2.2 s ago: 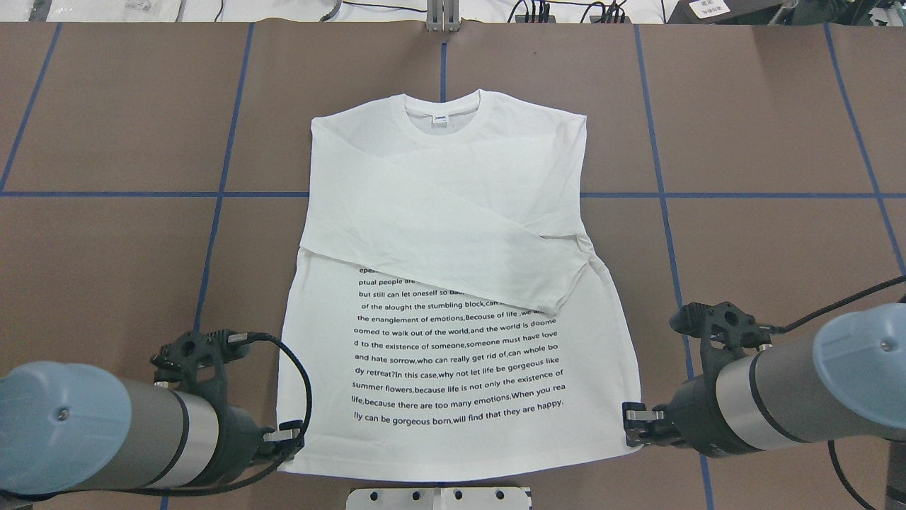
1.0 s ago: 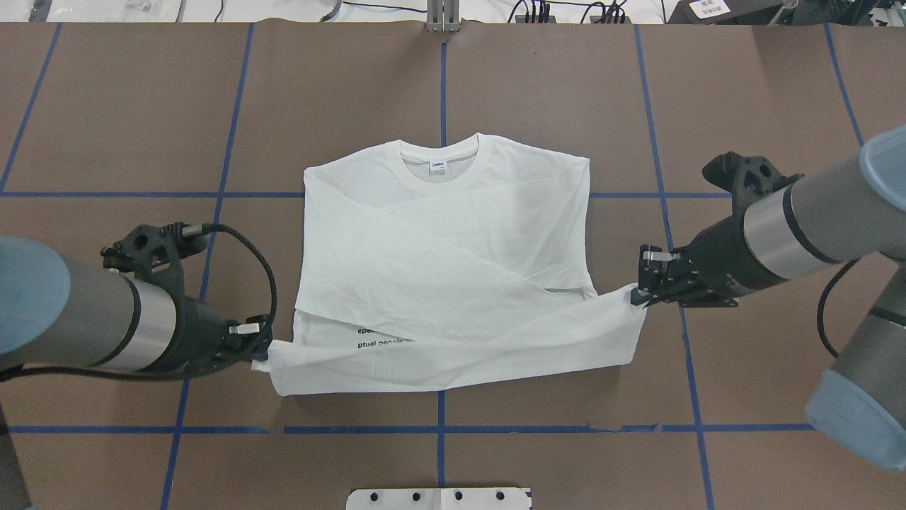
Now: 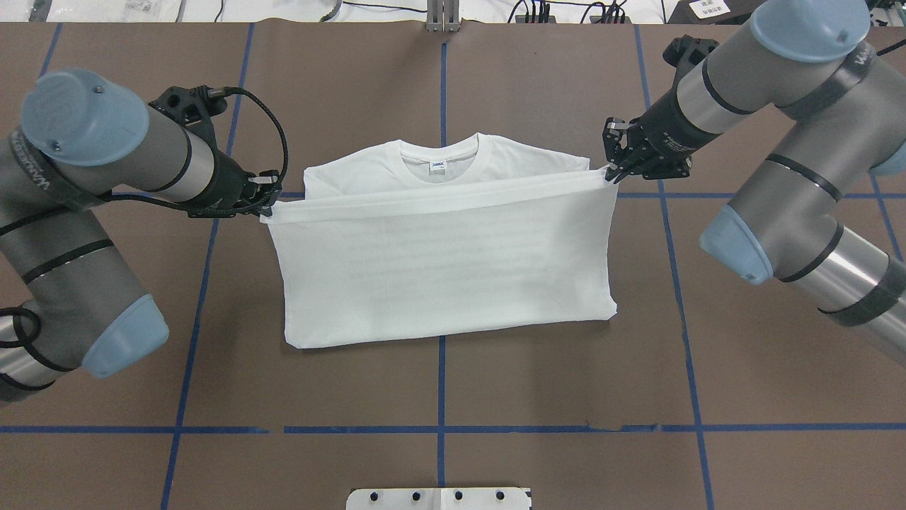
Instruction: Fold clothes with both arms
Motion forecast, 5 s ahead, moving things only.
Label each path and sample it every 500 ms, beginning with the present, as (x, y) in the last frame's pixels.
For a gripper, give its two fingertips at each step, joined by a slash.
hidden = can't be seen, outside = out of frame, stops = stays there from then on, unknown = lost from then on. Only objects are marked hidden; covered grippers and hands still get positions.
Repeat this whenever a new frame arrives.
white long-sleeved shirt: (446, 246) (445, 241) (446, 235) (445, 230) (442, 229) (439, 227) (439, 227) (439, 227) (439, 227) (439, 227) (454, 235)
robot's left gripper: (265, 211)/(267, 210) (279, 187)/(281, 186) (297, 166)/(299, 165) (297, 163)/(299, 162) (296, 157)/(297, 157) (293, 157)/(304, 153) (269, 155)/(313, 137) (264, 148)/(309, 130) (262, 144)/(306, 125) stops
robot's right gripper: (609, 177)/(611, 178) (588, 158)/(590, 159) (576, 147)/(577, 148) (574, 143)/(575, 143) (569, 139)/(571, 139) (563, 135)/(575, 140) (555, 127)/(600, 146) (568, 199)/(615, 219) (556, 260)/(604, 278) (557, 275)/(603, 292) (588, 280)/(593, 282)

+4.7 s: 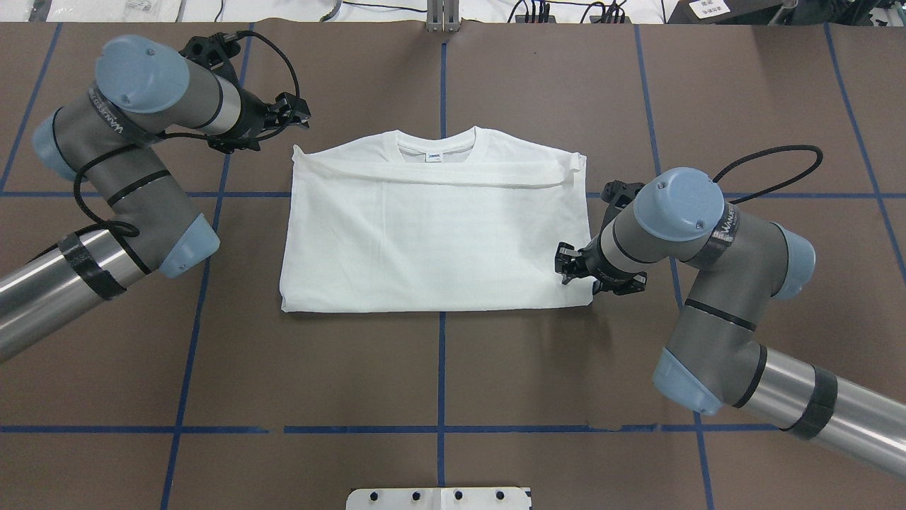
white long-sleeved shirt: (439, 227) (462, 240) (485, 252) (509, 290) (533, 333) (558, 376) (563, 387) stops
robot's left gripper: (261, 144)/(305, 124) (258, 142)/(303, 123) (260, 140)/(304, 120) (257, 135)/(302, 116) (251, 137)/(297, 118) (254, 136)/(299, 117) (263, 137)/(309, 117) (318, 202)/(368, 180) (361, 330)/(411, 303) (362, 396)/(412, 372) (365, 397)/(415, 375)
robot's right gripper: (564, 278)/(595, 290) (602, 281)/(602, 281) (651, 323)/(652, 323) (665, 447)/(666, 448) outside outside outside (602, 403)/(665, 445) (623, 302)/(690, 333) (622, 259)/(689, 286) (619, 251)/(685, 277)

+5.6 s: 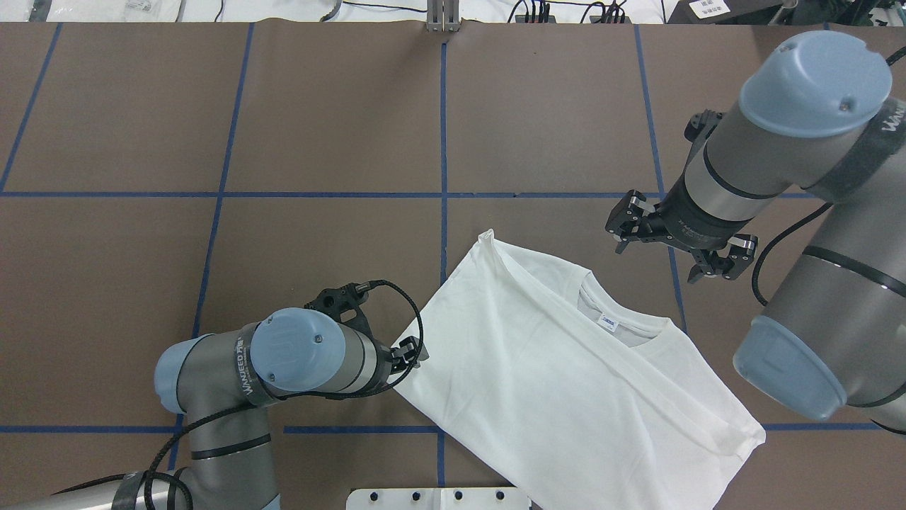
white long-sleeved shirt: (563, 387) (563, 386) (563, 383) (544, 360) (506, 319) (476, 281) (453, 245) (450, 236) stops
robot's left gripper: (371, 382)/(416, 362) (383, 375)/(413, 362) (399, 365)/(402, 364) (385, 308)/(388, 306) (360, 234)/(362, 233) (346, 170)/(349, 169) (362, 122)/(364, 121) (369, 99)/(377, 97) (335, 82)/(376, 66) (299, 93)/(344, 82) (258, 121)/(304, 111)
robot's right gripper: (621, 250)/(687, 276) (623, 250)/(688, 276) (624, 247)/(689, 274) (631, 231)/(696, 259) (622, 195)/(683, 224) (620, 171)/(679, 201) (620, 169)/(679, 199) (620, 169)/(679, 198) (614, 169)/(674, 194) (591, 166)/(650, 181) (532, 168)/(588, 176)

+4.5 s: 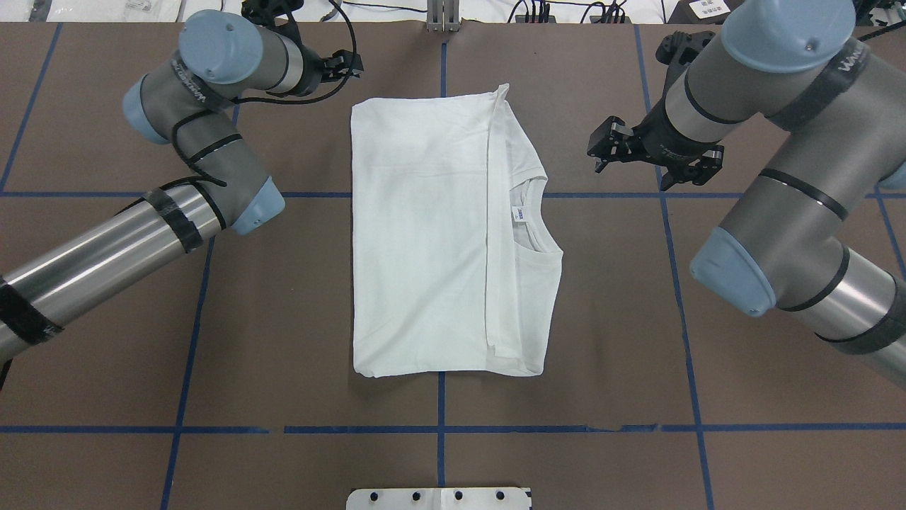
robot's left gripper: (293, 97)/(338, 86) (257, 121)/(304, 112) (250, 130)/(296, 121) (235, 154)/(281, 145) (234, 157)/(280, 148) (236, 159)/(282, 150) (240, 158)/(286, 148) (242, 157)/(288, 147) (247, 162)/(293, 151) (250, 166)/(296, 155) (250, 169)/(296, 158)
robot's right gripper: (586, 166)/(645, 180) (527, 169)/(582, 177) (474, 195)/(527, 197) (474, 227)/(524, 226) (483, 234)/(531, 230) (488, 237)/(537, 232) (499, 233)/(548, 228) (535, 232)/(586, 225) (552, 232)/(604, 223) (523, 251)/(576, 244) (501, 271)/(553, 265)

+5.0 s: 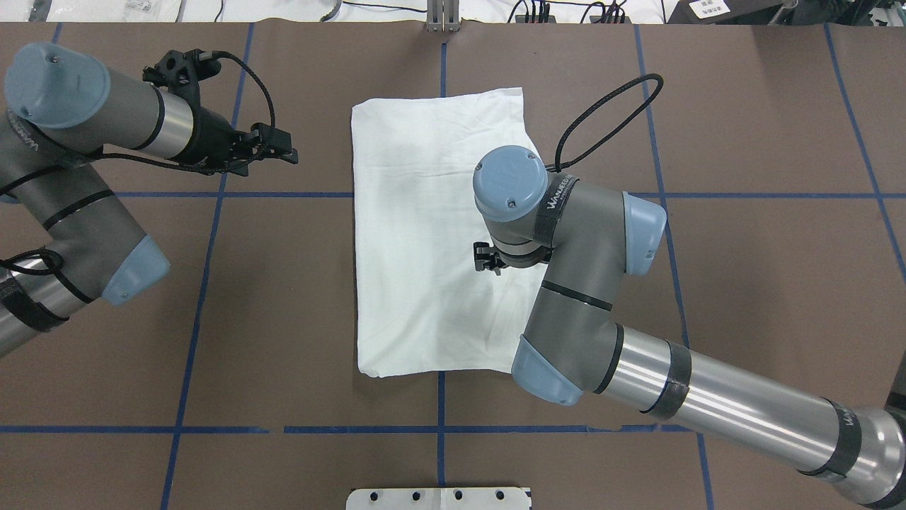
robot's left gripper: (250, 169)/(296, 158) (251, 171)/(296, 160) (251, 171)/(297, 160) (251, 172)/(296, 162) (253, 175)/(298, 164) (253, 175)/(298, 165) (255, 174)/(300, 163) (258, 172)/(303, 161) (268, 187)/(313, 173) (322, 297)/(367, 272) (343, 362)/(386, 332)
robot's right gripper: (501, 270)/(554, 264) (498, 269)/(549, 263) (503, 271)/(554, 265) (513, 276)/(566, 269) (507, 275)/(558, 269) (514, 279)/(566, 272) (535, 284)/(587, 278) (573, 295)/(627, 288) (567, 288)/(625, 282) (561, 270)/(622, 269) (554, 263)/(616, 266)

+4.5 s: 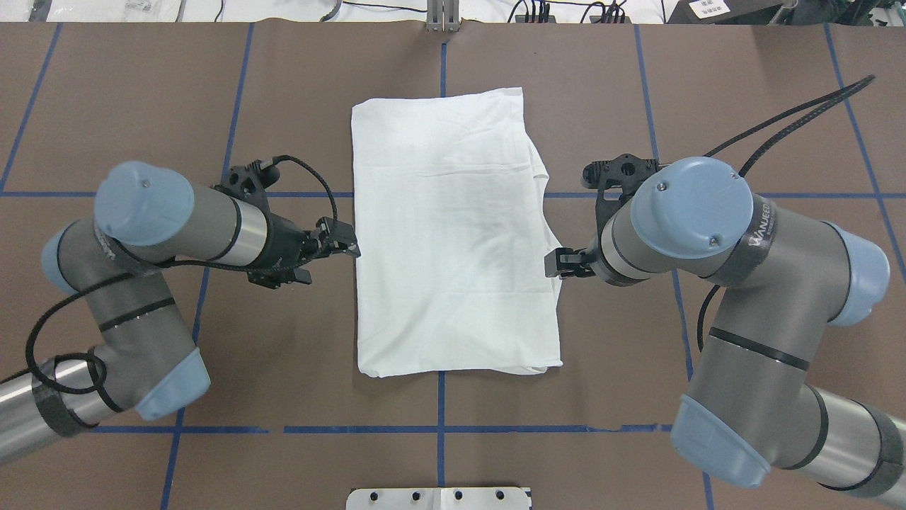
robot's left gripper: (325, 306)/(370, 280) (344, 364)/(387, 334) (354, 369)/(388, 344) (358, 374)/(392, 349) (367, 374)/(397, 352) (366, 369)/(394, 350) (369, 367)/(391, 351) (380, 360)/(383, 359) stops
robot's right gripper: (559, 270)/(621, 269) (554, 263)/(616, 265) (554, 260)/(616, 263) (555, 258)/(618, 261) (556, 256)/(618, 260) (556, 256)/(619, 259) (556, 255)/(619, 259) (555, 256)/(618, 260) (536, 286)/(597, 300) (508, 310)/(561, 339) (505, 315)/(554, 346)

